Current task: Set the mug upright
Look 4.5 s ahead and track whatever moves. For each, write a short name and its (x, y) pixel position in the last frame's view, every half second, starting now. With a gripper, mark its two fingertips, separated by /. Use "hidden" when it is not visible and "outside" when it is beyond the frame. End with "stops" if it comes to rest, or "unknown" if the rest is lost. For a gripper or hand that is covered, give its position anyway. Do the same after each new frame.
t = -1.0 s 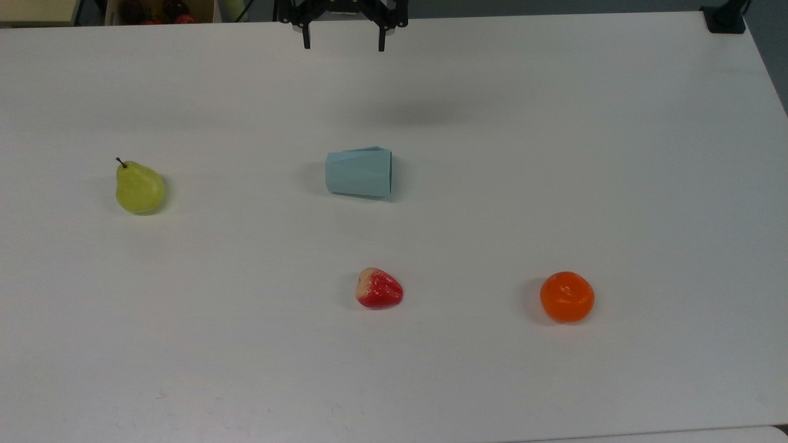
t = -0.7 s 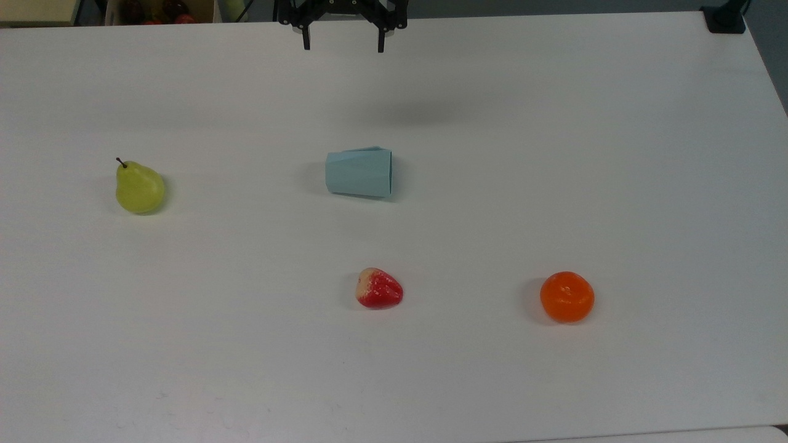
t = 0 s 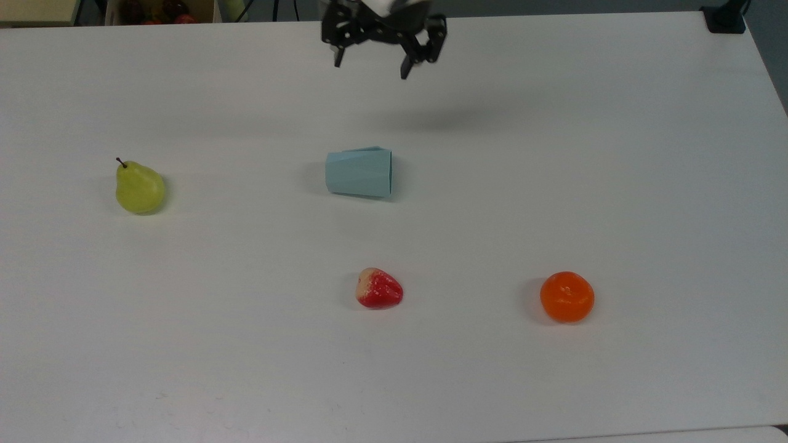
light blue faceted mug: (359, 172) (359, 172) (359, 172) (357, 172) (358, 165) (371, 155) (402, 156) (428, 175) stops
gripper: (339, 62)/(399, 73) (368, 108)/(413, 125) (364, 143)/(400, 162) (345, 152)/(372, 167) (346, 155)/(352, 158) (342, 140)/(346, 142) (376, 151)/(380, 152) (404, 178)/(408, 178) (378, 179)/(420, 177) (326, 115)/(388, 118)

